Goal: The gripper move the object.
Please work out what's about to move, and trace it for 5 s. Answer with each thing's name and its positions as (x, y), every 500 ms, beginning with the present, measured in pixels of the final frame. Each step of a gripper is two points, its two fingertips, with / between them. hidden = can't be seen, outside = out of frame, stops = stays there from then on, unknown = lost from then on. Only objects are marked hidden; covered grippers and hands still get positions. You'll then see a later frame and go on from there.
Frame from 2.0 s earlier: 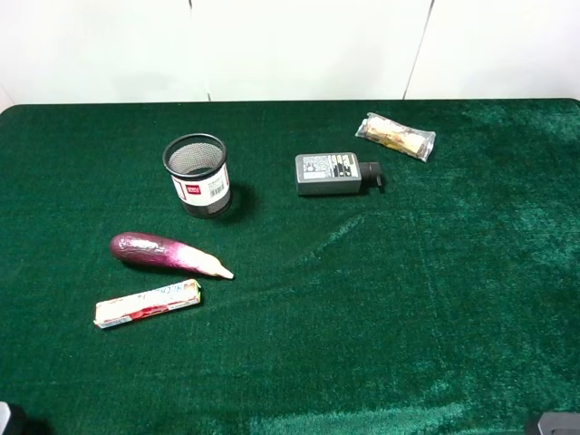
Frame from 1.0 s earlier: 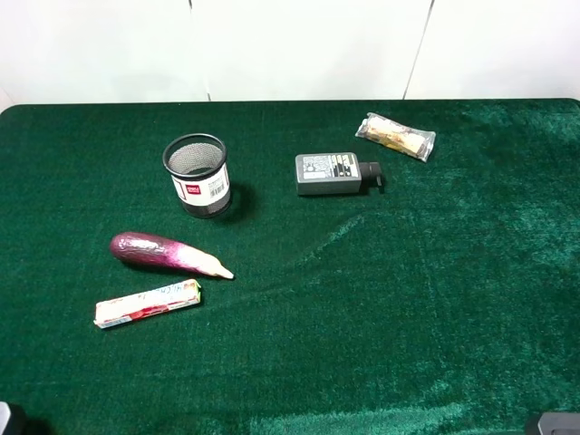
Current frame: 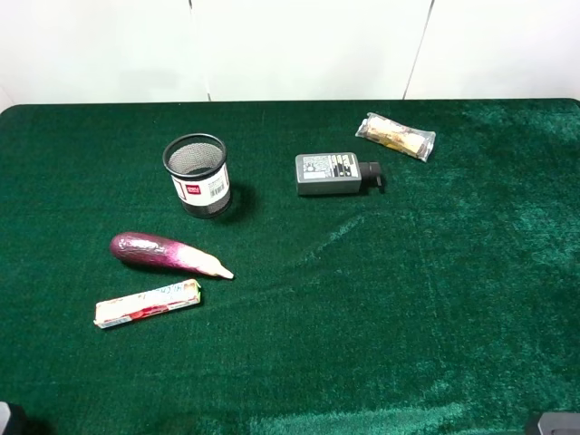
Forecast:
Hi-Chew candy pack: (148, 304) (148, 304) (148, 304) (148, 304) (148, 304) (148, 304) (148, 304) (148, 304) (147, 304) (147, 304) (165, 285)
black robot gripper: outside (14, 279)/(13, 272) (80, 305)/(64, 273) (126, 319)/(116, 283) (143, 324)/(131, 287) (150, 326)/(135, 290) (150, 324)/(136, 291) (149, 323)/(137, 292) (148, 320)/(138, 294) (148, 316)/(140, 295) (164, 299)/(156, 275)

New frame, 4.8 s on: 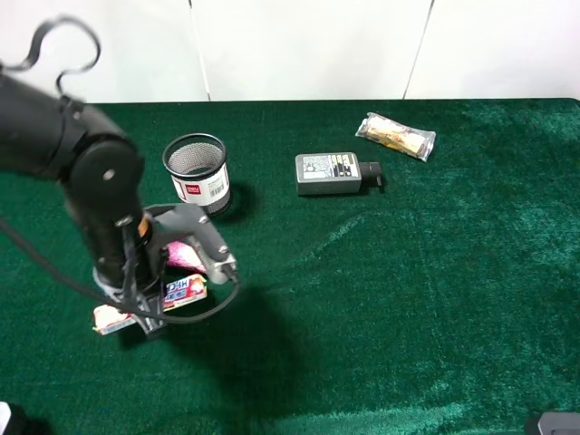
Hi-Chew candy pack: (150, 304) (195, 244) (315, 212) (374, 216) (378, 234) (376, 239) stops
black robot gripper: (150, 318)/(141, 295) (195, 257)/(188, 232) (313, 227)/(308, 201) (372, 229)/(368, 206) (377, 246)/(373, 224) (382, 245)/(373, 220) (394, 237)/(376, 206) (406, 229)/(380, 191) (394, 177)/(376, 147) (309, 134)/(314, 127) (133, 200)/(149, 199)

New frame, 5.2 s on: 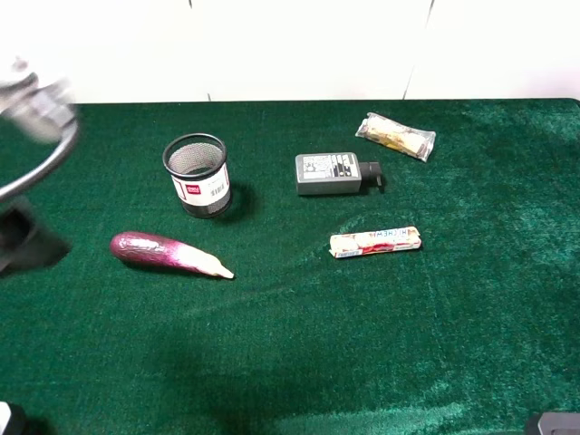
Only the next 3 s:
black robot gripper: (60, 258)/(66, 247) (19, 353)/(20, 346) (17, 343)/(18, 337) outside outside outside outside

